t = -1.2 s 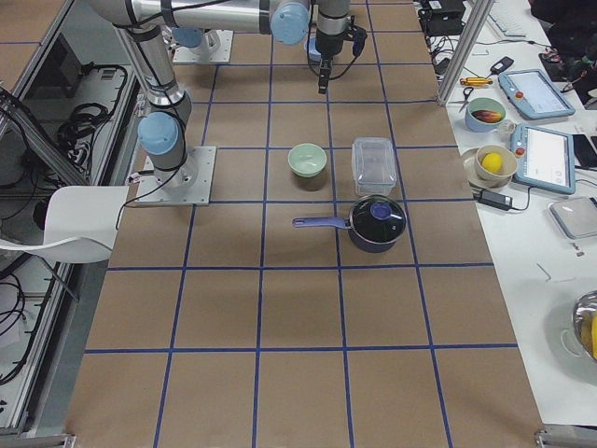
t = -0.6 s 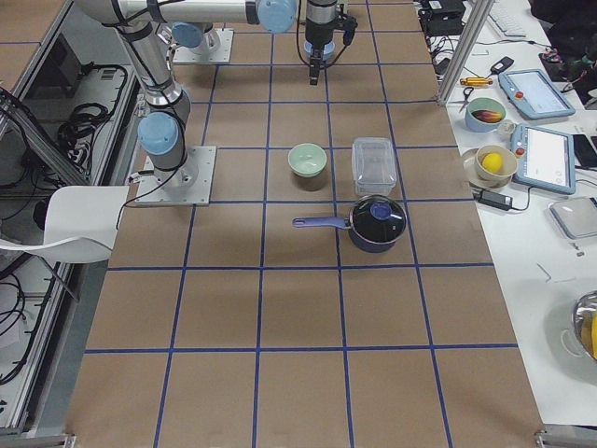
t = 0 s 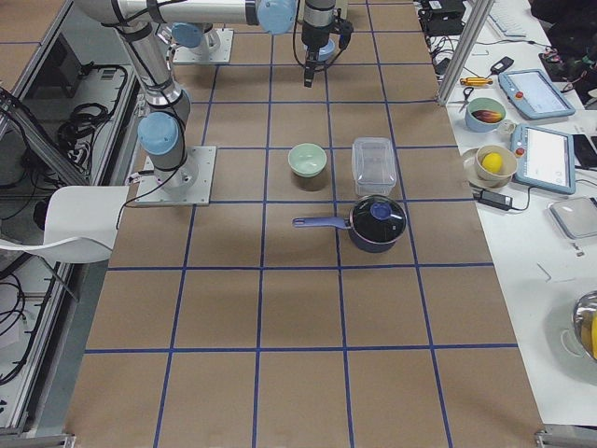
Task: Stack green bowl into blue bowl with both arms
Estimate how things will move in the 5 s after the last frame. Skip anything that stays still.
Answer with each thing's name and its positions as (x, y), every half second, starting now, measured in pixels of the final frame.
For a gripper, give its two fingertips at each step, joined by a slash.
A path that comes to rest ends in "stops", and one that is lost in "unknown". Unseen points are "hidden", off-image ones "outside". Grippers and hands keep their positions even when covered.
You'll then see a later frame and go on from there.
green bowl: (307, 160) (307, 160) (307, 160) (307, 160) (307, 160) (307, 160) (307, 160) (311, 151) (322, 122) (333, 94) (334, 88)
blue bowl: (320, 49) (320, 49) (320, 49) hidden hidden (332, 70) (330, 82) (329, 91) stops
left gripper: (307, 87)/(310, 82) (310, 95)/(313, 90) (313, 103)/(317, 97) (320, 132)/(325, 126) (321, 163)/(326, 158) (315, 179)/(321, 174) (312, 179)/(317, 174) (313, 169)/(317, 164) (322, 137)/(325, 133) (331, 105)/(333, 101) (331, 97)/(334, 93)
right gripper: outside outside outside (329, 54)/(328, 50) (331, 63)/(330, 60) (334, 78)/(333, 75) (335, 89)/(334, 85) (336, 96)/(335, 91) outside outside outside

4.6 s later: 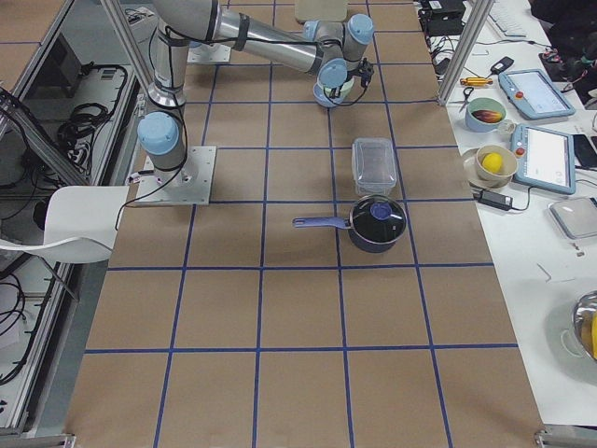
left gripper: (333, 96)/(336, 92) (330, 97)/(333, 93) (327, 97)/(330, 93) (325, 96)/(328, 91) (323, 94)/(326, 90) (312, 89)/(315, 84) stops

